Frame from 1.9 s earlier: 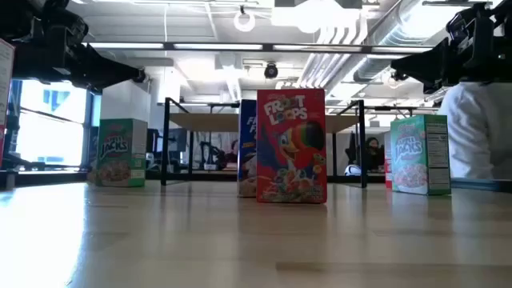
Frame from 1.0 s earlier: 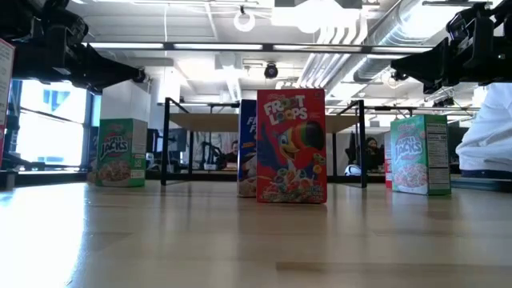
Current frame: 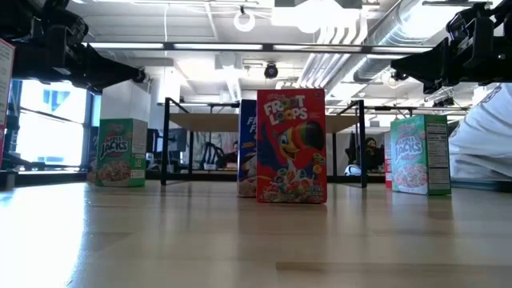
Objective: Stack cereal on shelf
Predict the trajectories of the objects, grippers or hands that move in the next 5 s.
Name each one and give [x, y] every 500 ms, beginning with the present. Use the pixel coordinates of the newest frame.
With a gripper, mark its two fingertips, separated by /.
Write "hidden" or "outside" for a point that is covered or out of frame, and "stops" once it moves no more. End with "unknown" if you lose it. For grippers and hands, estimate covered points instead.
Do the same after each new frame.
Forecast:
robot's left gripper: [140, 73]/[139, 72] [140, 69]/[140, 69] [140, 67]/[140, 67] [146, 63]/[146, 63] [151, 84]/[151, 84] stops
robot's right gripper: [391, 66]/[391, 66] [390, 63]/[390, 63] [397, 28]/[397, 28] [375, 32]/[375, 33] [382, 83]/[383, 83] [399, 114]/[396, 113] [402, 131]/[397, 130] [403, 133]/[396, 132] [404, 111]/[401, 113] [417, 113]/[412, 115] [414, 116]/[404, 117]

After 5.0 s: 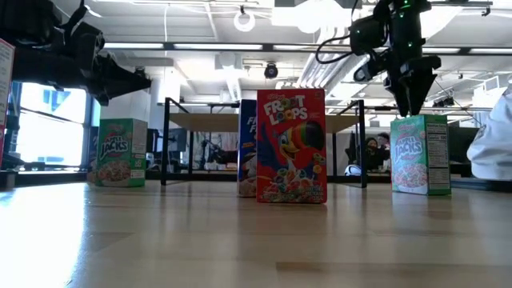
red Froot Loops box: hidden hidden hidden hidden hidden hidden [415, 136] [382, 70] [328, 74] [322, 94] [320, 100]
robot's right gripper: [414, 116]/[404, 117] [407, 118]/[399, 117] [405, 121]/[396, 120] [412, 142]/[400, 139] [415, 145]/[406, 142] [418, 144]/[413, 142] [414, 120]/[411, 119] [381, 55]/[383, 54] [329, 65]/[330, 65] [322, 85]/[323, 85] [323, 85]/[324, 83]

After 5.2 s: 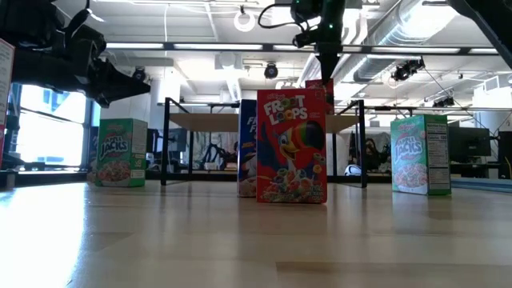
robot's left gripper: [151, 89]/[151, 89] [151, 85]/[151, 85] [151, 85]/[151, 85] [152, 80]/[152, 80] stops
robot's right gripper: [324, 85]/[324, 83] [319, 85]/[318, 84] [316, 85]/[315, 85] [314, 66]/[314, 66] [343, 76]/[343, 76] [330, 96]/[330, 97] [327, 91]/[327, 91] [322, 54]/[322, 54] [307, 90]/[307, 90] [304, 77]/[304, 77] [321, 78]/[321, 78]

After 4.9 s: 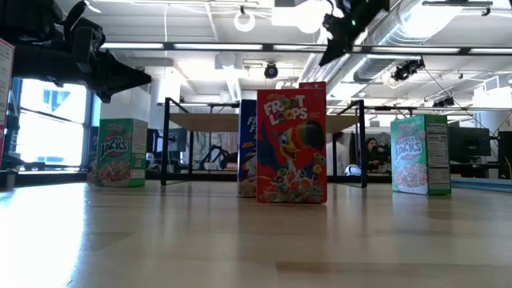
robot's right gripper: [319, 68]/[319, 68] [317, 97]/[317, 97] [314, 99]/[314, 99] [309, 102]/[309, 102] [307, 90]/[307, 90] [304, 95]/[304, 95] [303, 90]/[303, 90] [311, 62]/[311, 62] [316, 81]/[316, 81] [317, 71]/[317, 71] [321, 92]/[321, 92]

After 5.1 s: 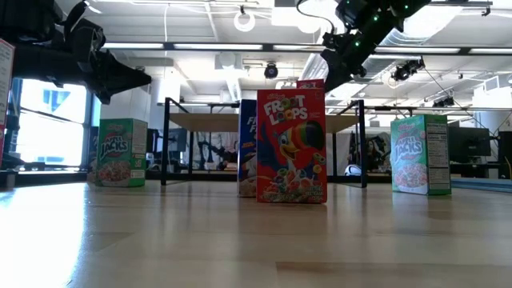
robot's left gripper: [152, 80]/[152, 80] [152, 80]/[152, 80] [152, 74]/[152, 74] [159, 63]/[159, 62] [151, 80]/[151, 78] [131, 90]/[128, 87] [125, 106]/[119, 104] [123, 100]/[121, 99] [124, 101]/[120, 98] [126, 102]/[114, 96] [130, 103]/[116, 99]
robot's right gripper: [321, 92]/[321, 92] [322, 92]/[322, 92] [324, 79]/[324, 79] [319, 64]/[319, 64] [328, 65]/[328, 65] [328, 64]/[328, 64] [328, 66]/[328, 66] [328, 66]/[328, 66] [328, 66]/[328, 66] [329, 68]/[329, 68] [328, 71]/[328, 71]

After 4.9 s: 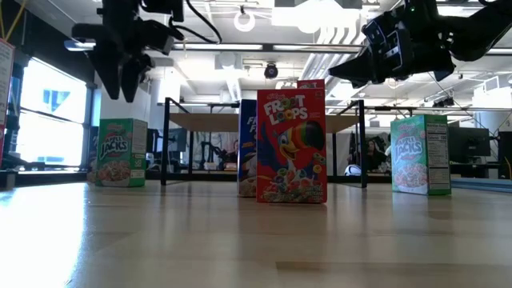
green Apple Jacks box: [122, 153] [122, 153] [122, 153] [122, 153] [122, 153] [120, 151] [131, 121] [182, 63] [228, 70] [245, 82] [251, 86]
robot's left gripper: [130, 102]/[116, 99] [131, 114]/[116, 112] [131, 121]/[118, 119] [132, 122]/[119, 119] [132, 122]/[119, 119] [125, 130]/[111, 127] [135, 100]/[128, 95] [181, 37]/[179, 28] [224, 61]/[224, 56] [243, 75]/[243, 73] [247, 71]/[248, 67]

